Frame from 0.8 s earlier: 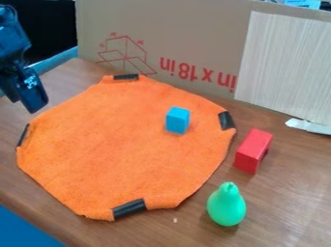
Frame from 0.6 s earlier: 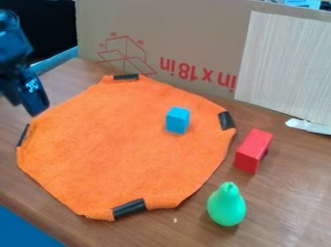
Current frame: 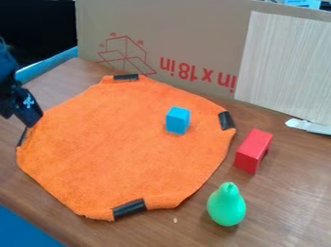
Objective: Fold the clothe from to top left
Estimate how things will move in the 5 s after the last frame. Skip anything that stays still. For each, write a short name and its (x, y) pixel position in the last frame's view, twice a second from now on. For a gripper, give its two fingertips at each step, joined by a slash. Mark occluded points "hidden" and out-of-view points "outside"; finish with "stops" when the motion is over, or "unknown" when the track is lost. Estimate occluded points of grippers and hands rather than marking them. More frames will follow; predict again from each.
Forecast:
orange cloth: (125, 144) (125, 144) (125, 144) (124, 144) (131, 144) (146, 144) (159, 143) (165, 138) (173, 134) (175, 136) (175, 137)
black robot gripper: (35, 124)/(8, 117) (30, 139)/(3, 130) (30, 146)/(6, 138) (27, 151)/(11, 146) (48, 135)/(40, 133) (90, 121)/(83, 120) (137, 113)/(129, 112) (171, 108)/(163, 106) (202, 109)/(193, 107) (223, 113)/(196, 112) (236, 116)/(198, 115)

